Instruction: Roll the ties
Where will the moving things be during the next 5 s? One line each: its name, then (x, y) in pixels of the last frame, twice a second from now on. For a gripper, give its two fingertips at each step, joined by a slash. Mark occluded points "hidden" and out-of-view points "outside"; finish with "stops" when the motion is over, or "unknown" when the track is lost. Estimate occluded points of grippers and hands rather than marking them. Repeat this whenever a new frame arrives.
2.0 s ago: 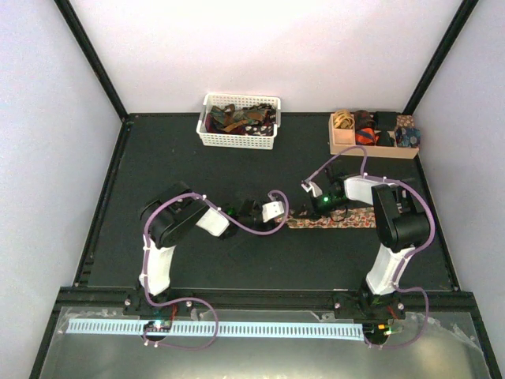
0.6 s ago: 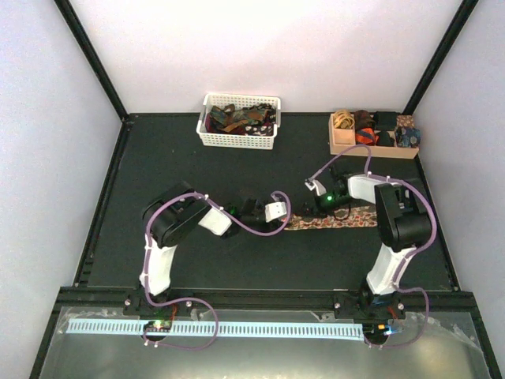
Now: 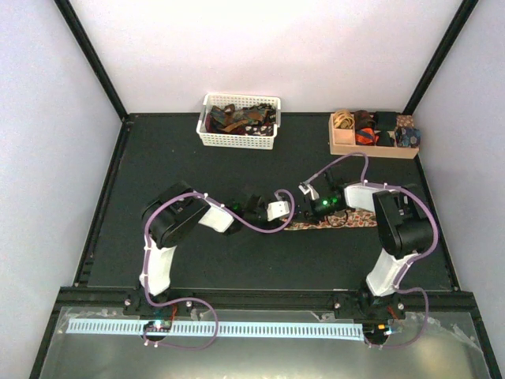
robot's right gripper: (286, 217)/(292, 220) (292, 218)/(292, 218) (303, 221)/(303, 222) (302, 221)/(302, 221) (294, 220)/(297, 221) (289, 214)/(295, 215) (298, 218)/(299, 218) (302, 218)/(303, 218) (291, 218)/(292, 218) (292, 211)/(299, 213) (285, 217)/(287, 218)

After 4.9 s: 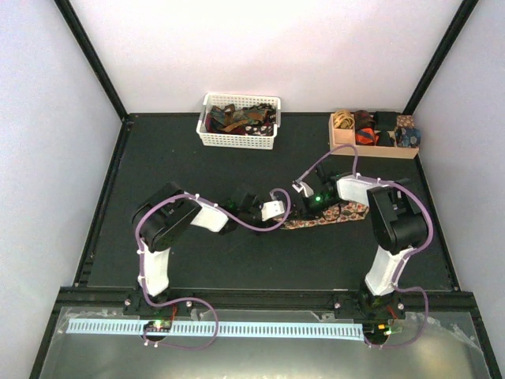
robot's left gripper: (281, 215)/(283, 226) (279, 211)/(284, 230) (282, 211)/(288, 233) (292, 210)/(296, 227) (289, 216)/(291, 225) (288, 217)/(290, 226) (288, 217)/(290, 226) (281, 213)/(286, 235) (291, 210)/(297, 234) (295, 214)/(297, 226) (286, 219)/(288, 229)
robot's right gripper: (284, 217)/(288, 218) (292, 217)/(292, 217) (301, 219)/(301, 219) (299, 219)/(300, 219) (297, 218)/(301, 218) (294, 210)/(301, 211) (293, 219)/(294, 219) (302, 219)/(303, 219) (307, 219)/(307, 220) (301, 220)/(302, 220) (301, 210)/(305, 212)

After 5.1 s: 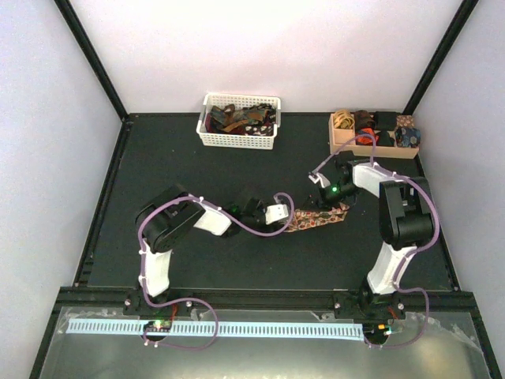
robot's left gripper: (286, 219)/(288, 228) (286, 218)/(288, 227) (287, 217)/(289, 225) (286, 217)/(288, 225) (286, 217)/(288, 225) (286, 217)/(288, 225) (283, 212)/(289, 232) (283, 205)/(291, 228) (295, 210)/(303, 234) (298, 208)/(306, 226) (292, 208)/(299, 233)
robot's right gripper: (300, 209)/(305, 210) (303, 206)/(309, 206) (301, 206)/(306, 205) (304, 211)/(309, 209) (294, 211)/(301, 211) (289, 215)/(292, 216) (298, 216)/(298, 216) (307, 217)/(307, 217) (308, 218)/(308, 218) (307, 217)/(308, 217) (301, 220)/(302, 220)

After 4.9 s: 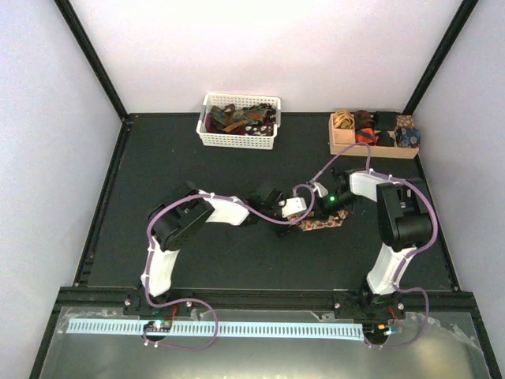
orange floral tie: (318, 219) (317, 221) (316, 222) (316, 222) (314, 222) (312, 221) (312, 220) (312, 221) (312, 222) (310, 220) (293, 216)
robot's left gripper: (293, 208)/(300, 231) (291, 210)/(298, 235) (291, 212)/(298, 236) (291, 217)/(295, 231) (279, 215)/(286, 239) (286, 213)/(293, 235) (292, 216)/(295, 226) (291, 217)/(293, 227) (291, 216)/(294, 228) (284, 215)/(291, 236) (265, 211)/(274, 232)
robot's right gripper: (302, 219)/(302, 219) (301, 221)/(301, 221) (301, 221)/(301, 221) (300, 220)/(300, 220) (304, 222)/(304, 222) (300, 222)/(301, 222) (299, 221)/(300, 221) (303, 215)/(310, 216) (299, 215)/(300, 215) (308, 218)/(309, 218) (290, 215)/(291, 215)

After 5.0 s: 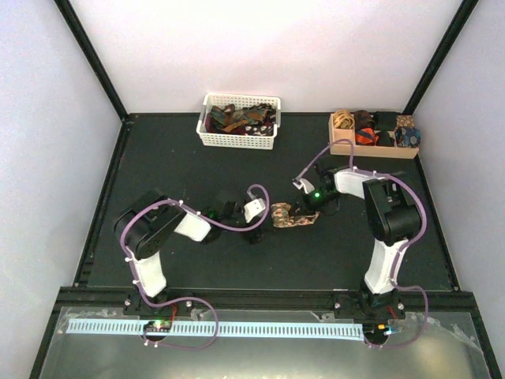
robot's left gripper: (265, 212)/(274, 232) (269, 208)/(278, 230) (280, 205)/(287, 222) (282, 208)/(285, 218) (283, 209)/(286, 219) (283, 209)/(287, 220) (283, 209)/(287, 220) (283, 209)/(287, 220) (283, 208)/(287, 220) (279, 207)/(287, 229) (290, 204)/(297, 226)
robot's right gripper: (290, 215)/(290, 215) (289, 214)/(290, 214) (289, 214)/(290, 214) (295, 212)/(303, 212) (287, 214)/(294, 215) (291, 213)/(301, 215) (286, 208)/(297, 211) (290, 205)/(301, 206) (290, 207)/(293, 208) (298, 211)/(299, 211) (300, 212)/(301, 212)

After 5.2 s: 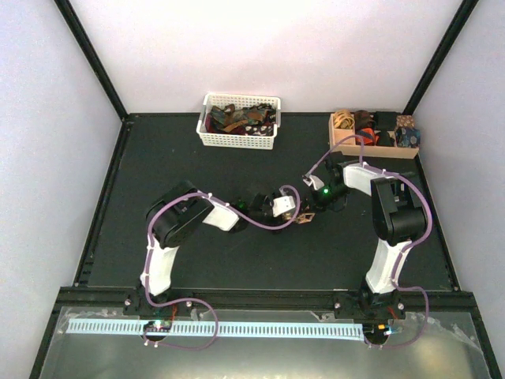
robot's right gripper: (300, 212)/(301, 212) (300, 212)/(303, 212) (305, 202)/(319, 209) (297, 203)/(304, 208) (296, 205)/(307, 211) (296, 209)/(307, 216) (302, 209)/(318, 215) (294, 206)/(304, 214) (298, 209)/(303, 212) (300, 210)/(301, 210) (303, 207)/(304, 207)

